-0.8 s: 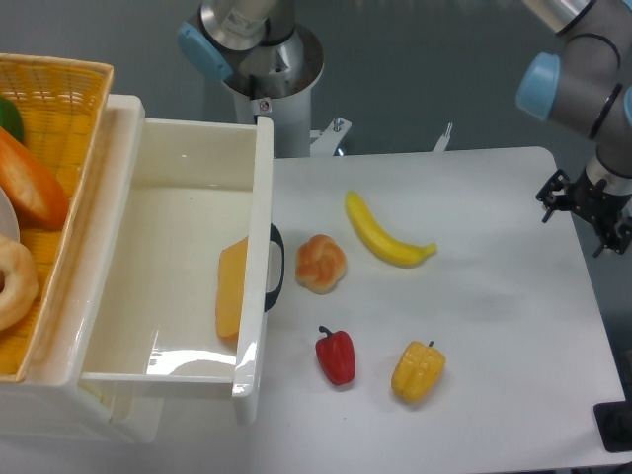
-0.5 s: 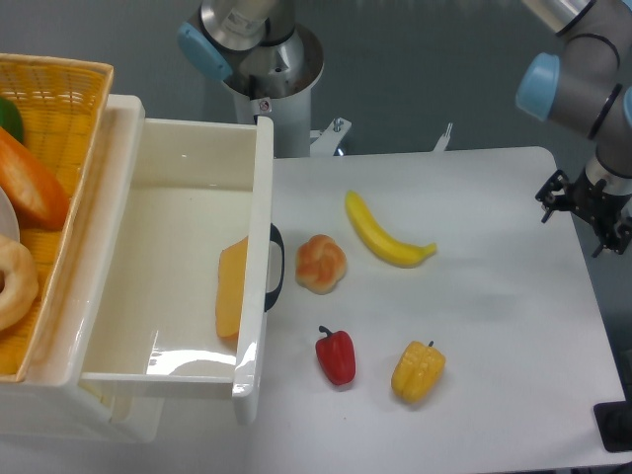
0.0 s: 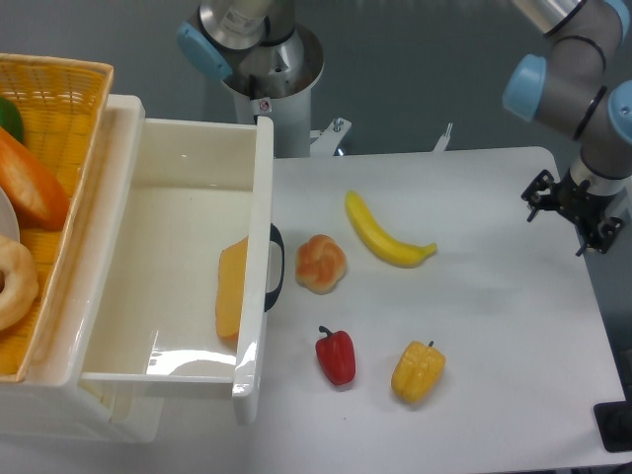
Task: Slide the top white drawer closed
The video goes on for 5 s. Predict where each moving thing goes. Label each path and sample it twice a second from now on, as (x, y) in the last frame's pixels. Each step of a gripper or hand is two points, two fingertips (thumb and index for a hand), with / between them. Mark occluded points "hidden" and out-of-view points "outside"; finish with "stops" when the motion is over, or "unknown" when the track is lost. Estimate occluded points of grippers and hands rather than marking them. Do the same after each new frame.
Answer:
top white drawer: (180, 261) (180, 261) (180, 261) (180, 261) (180, 261) (180, 261) (178, 261) (175, 261) (161, 261) (142, 261) (114, 261)
orange-yellow food slice: (234, 289) (234, 289) (234, 289) (234, 289) (234, 289) (234, 289) (233, 289) (230, 289) (214, 289) (195, 289) (167, 289)
gripper: (579, 247)/(534, 216) (549, 240)/(507, 209) (519, 257)/(473, 229) (458, 260)/(442, 254) (404, 236)/(400, 235) (341, 256)/(338, 256) (313, 274)/(306, 273) (287, 277)/(282, 276) (276, 276)/(270, 275) (253, 278)/(247, 276) (222, 277)/(216, 275)

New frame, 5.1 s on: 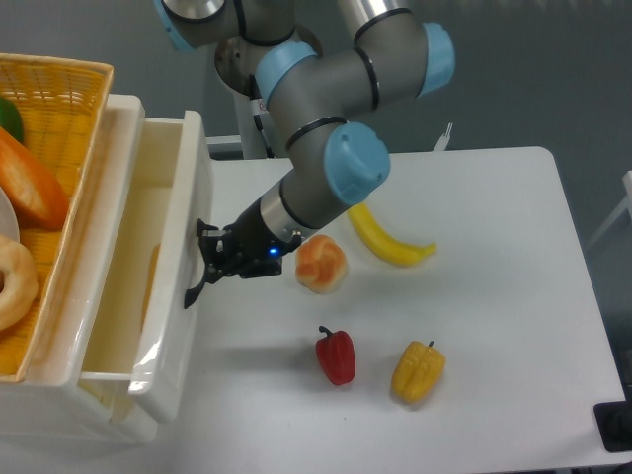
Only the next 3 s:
top white drawer: (107, 261) (79, 261) (67, 261) (61, 261) (59, 261) (59, 261) (98, 262)
human hand: outside outside outside outside outside (168, 285)/(147, 298) (206, 262)/(182, 276)
gripper: (215, 277)/(209, 275) (186, 280)/(180, 278) (171, 279)/(165, 276) (164, 278)/(158, 276) (200, 298)/(175, 290) (323, 299)/(268, 291) (432, 287)/(377, 279)

